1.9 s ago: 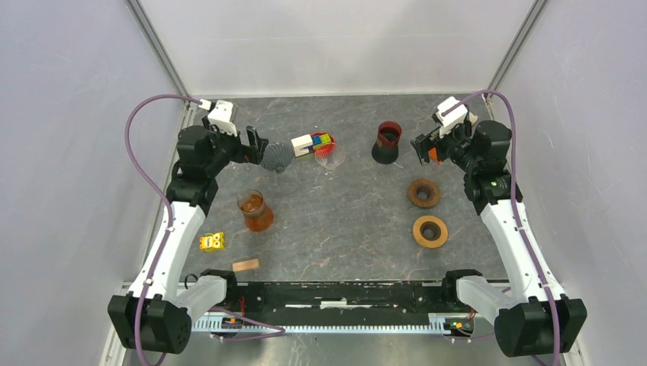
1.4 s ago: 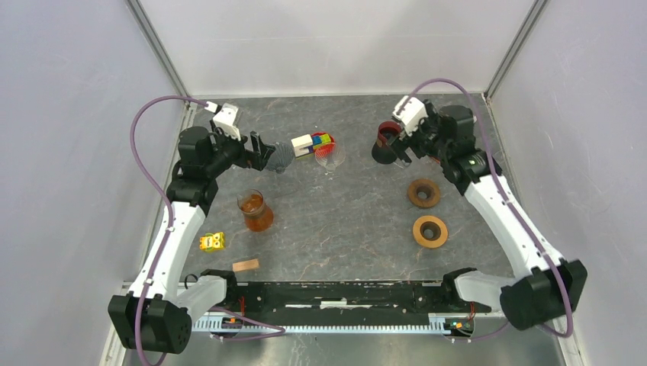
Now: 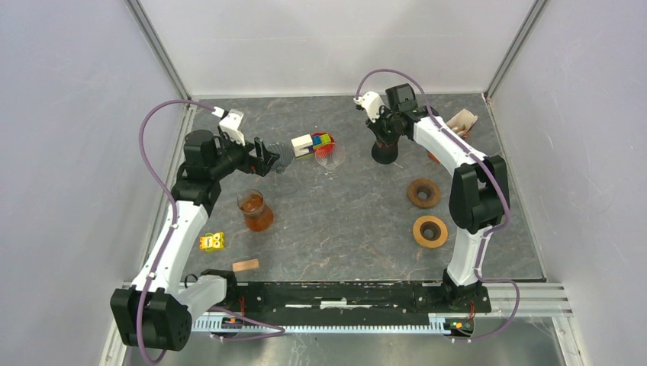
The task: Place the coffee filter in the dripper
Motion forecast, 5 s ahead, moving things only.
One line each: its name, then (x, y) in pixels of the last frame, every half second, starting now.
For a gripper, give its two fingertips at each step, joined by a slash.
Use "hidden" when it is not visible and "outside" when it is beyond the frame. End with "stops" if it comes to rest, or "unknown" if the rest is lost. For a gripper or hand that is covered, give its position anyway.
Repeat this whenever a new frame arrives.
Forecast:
dark carafe with red rim: (386, 143) (387, 169) (359, 205) (353, 211) stops
light wooden ring: (430, 232) (430, 232) (430, 232) (430, 232) (430, 232) (430, 232) (430, 232) (420, 224) (380, 197) (362, 193) (357, 198)
robot's right gripper: (379, 140)/(381, 138) (383, 170)/(383, 170) (360, 211)/(360, 211) (354, 225)/(353, 207) (388, 209)/(394, 182) (429, 227)/(440, 207) (433, 234)/(442, 218) (430, 213)/(435, 206) (375, 174)/(377, 165) (358, 194)/(358, 185) (355, 194)/(356, 185)

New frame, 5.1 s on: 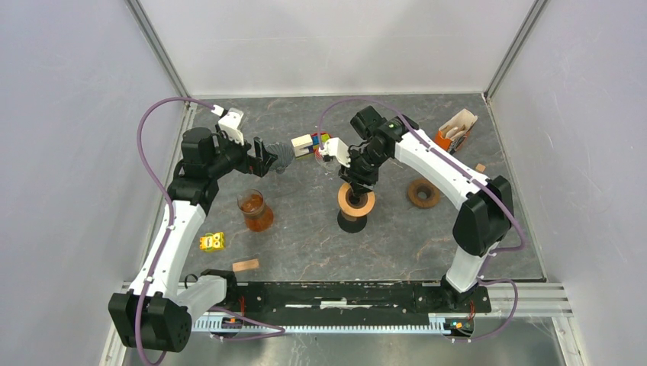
clear glass dripper: (330, 155) (330, 155) (330, 155) (330, 155) (330, 155) (330, 155) (336, 150) (358, 160) (365, 184) (364, 193) (356, 192)
robot's left gripper: (252, 145)/(276, 155) (252, 145)/(276, 155) (247, 156)/(271, 166) (248, 150)/(272, 160) (250, 149)/(274, 160) (252, 150)/(276, 161) (257, 147)/(280, 159) (292, 147)/(309, 165) (312, 154)/(326, 170) (319, 157)/(333, 173) (330, 168)/(343, 177)
robot's right gripper: (355, 194)/(356, 185) (355, 196)/(356, 182) (355, 182)/(359, 163) (369, 151)/(378, 135) (337, 150)/(347, 139) (336, 153)/(342, 147) (339, 141)/(339, 141) (370, 140)/(370, 140) (368, 173)/(368, 173) (367, 180)/(367, 180) (362, 178)/(362, 178)

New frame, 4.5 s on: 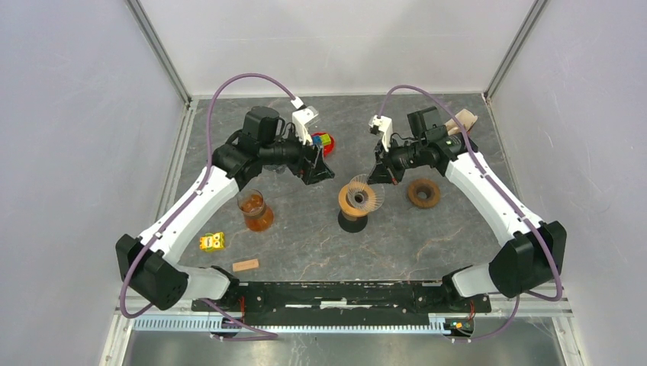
robot's left gripper: (320, 158)/(334, 174) (331, 168)/(343, 177) (345, 178)/(350, 181) stops

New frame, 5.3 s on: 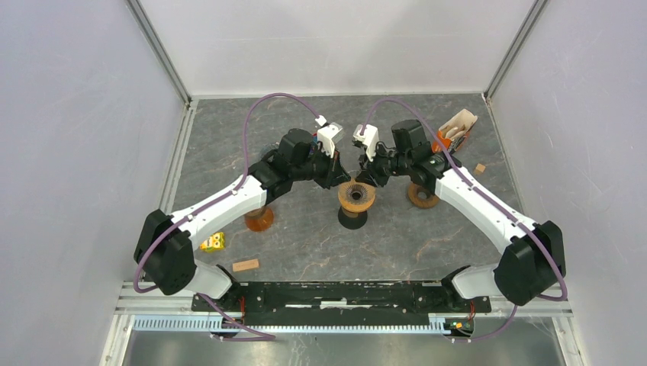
robot's left gripper: (350, 180)/(350, 180) (350, 180)/(350, 180) (350, 180)/(350, 180) (351, 179)/(351, 179) (350, 178)/(350, 178) (351, 178)/(351, 178) (346, 178)/(351, 182) (339, 177)/(349, 186) (335, 165)/(351, 178) (334, 160)/(352, 175) (330, 158)/(348, 172)
robot's right gripper: (356, 179)/(357, 176) (356, 180)/(357, 177) (355, 180)/(357, 177) (356, 180)/(357, 177) (355, 178)/(357, 175) (357, 183)/(360, 176) (364, 177)/(369, 165) (393, 156)/(403, 143) (431, 138)/(448, 128) (436, 132)/(446, 124) (434, 137)/(434, 137)

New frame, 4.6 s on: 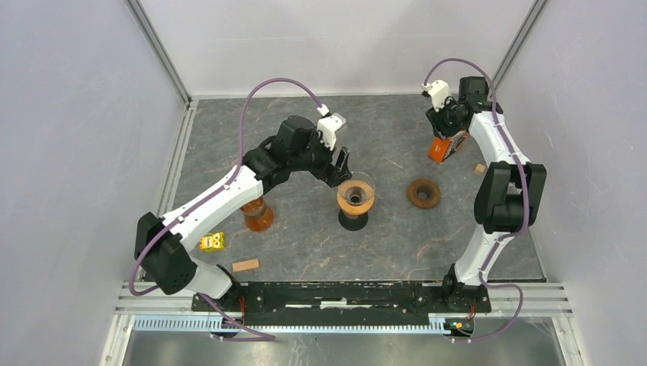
orange coffee filter box: (452, 135) (438, 144) (424, 150) (410, 154) (403, 156) stops
robot's left gripper: (333, 161)/(351, 175) (329, 156)/(347, 170) (323, 149)/(342, 161) (320, 147)/(340, 159) stops
robot's right gripper: (435, 134)/(443, 128) (432, 139)/(432, 139) (412, 167)/(412, 167) (409, 157)/(414, 147) (406, 140)/(410, 135) (405, 150)/(409, 145) (406, 156)/(407, 155) (408, 135)/(408, 135) (411, 142)/(411, 141) (412, 149)/(412, 147) (410, 151)/(413, 147)

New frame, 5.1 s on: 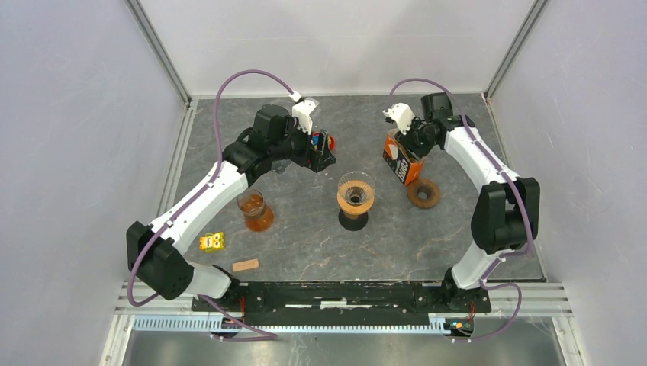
robot's right gripper: (408, 155)/(412, 149) (408, 150)/(408, 150) (409, 139)/(411, 137) (402, 140)/(405, 136) (400, 143)/(405, 135) (401, 145)/(402, 144) (400, 134)/(400, 134) (406, 144)/(411, 136) (405, 159)/(409, 152) (408, 145)/(408, 145) (408, 141)/(411, 138)

